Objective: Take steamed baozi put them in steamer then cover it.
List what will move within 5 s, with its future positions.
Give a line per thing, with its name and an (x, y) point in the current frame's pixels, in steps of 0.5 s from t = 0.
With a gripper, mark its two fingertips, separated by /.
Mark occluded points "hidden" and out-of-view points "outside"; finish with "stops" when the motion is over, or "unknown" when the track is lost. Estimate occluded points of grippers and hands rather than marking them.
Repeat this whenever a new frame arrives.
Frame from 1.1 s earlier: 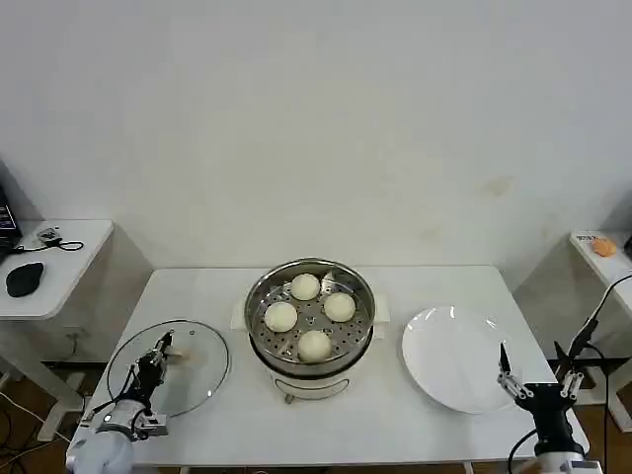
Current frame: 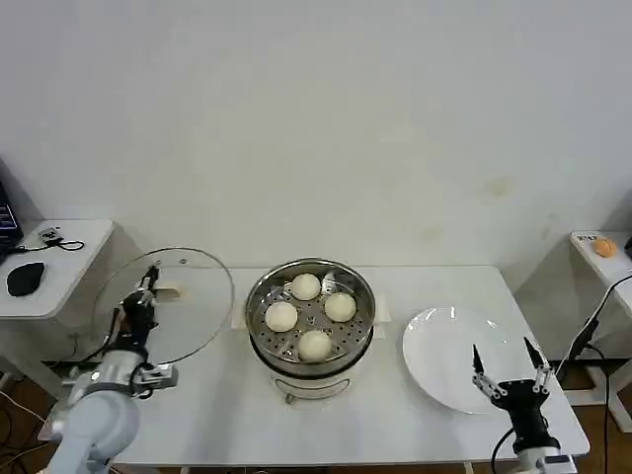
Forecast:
glass lid with cream handle: (163, 306) (225, 304) (275, 306) (302, 307) (309, 308) stops
robot's left gripper: (158, 273)/(158, 273) (227, 259)/(227, 259) (276, 269)/(276, 269) (305, 270)/(305, 270) (310, 270)/(310, 270) (313, 275)/(313, 275) (311, 263)/(313, 289) (304, 269)/(308, 295) (271, 282)/(286, 307) (171, 324)/(212, 336) (145, 356)/(189, 356)
robot's right gripper: (480, 340)/(524, 335) (471, 342)/(514, 336) (458, 344)/(499, 337) (451, 349)/(492, 342) (449, 352)/(489, 344) (447, 353)/(487, 346) (444, 355)/(484, 347) (443, 356)/(482, 348) (438, 363)/(475, 354) (436, 369)/(473, 361) (436, 379)/(472, 371)

